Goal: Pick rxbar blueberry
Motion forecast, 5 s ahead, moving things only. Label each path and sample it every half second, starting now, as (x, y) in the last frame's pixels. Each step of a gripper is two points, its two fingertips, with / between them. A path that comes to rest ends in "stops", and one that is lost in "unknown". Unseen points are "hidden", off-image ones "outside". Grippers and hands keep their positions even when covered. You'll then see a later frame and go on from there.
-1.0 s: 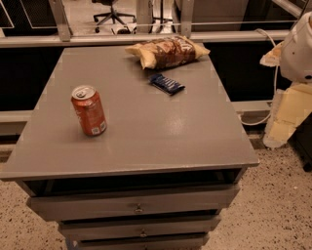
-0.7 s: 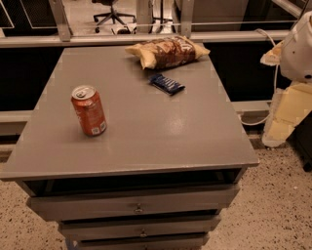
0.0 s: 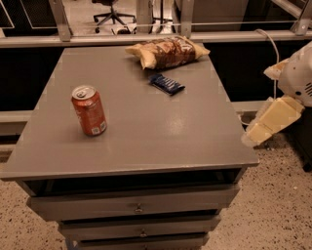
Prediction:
robot gripper: (245, 141)/(266, 72) (231, 131)/(261, 70) (217, 122)/(256, 67) (206, 114)/(251, 67) (198, 112)/(247, 69) (190, 109)/(238, 71) (179, 107)/(225, 74) (168, 105)/(212, 76) (158, 102)/(201, 74) (156, 99)/(194, 75) (154, 96)/(186, 76)

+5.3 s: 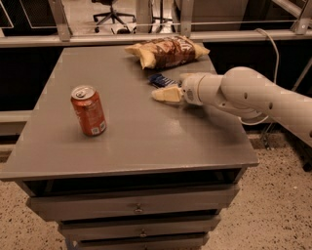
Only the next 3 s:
blue rxbar snack bar: (167, 84) (163, 84) (164, 81) (167, 71) (170, 55) (169, 50) (169, 50)
robot gripper: (153, 94)/(181, 76) (156, 90)/(173, 78) (158, 85)/(171, 76) (164, 76)/(175, 65) (169, 62)/(180, 46) (167, 58)/(177, 40) (165, 59)/(175, 40)

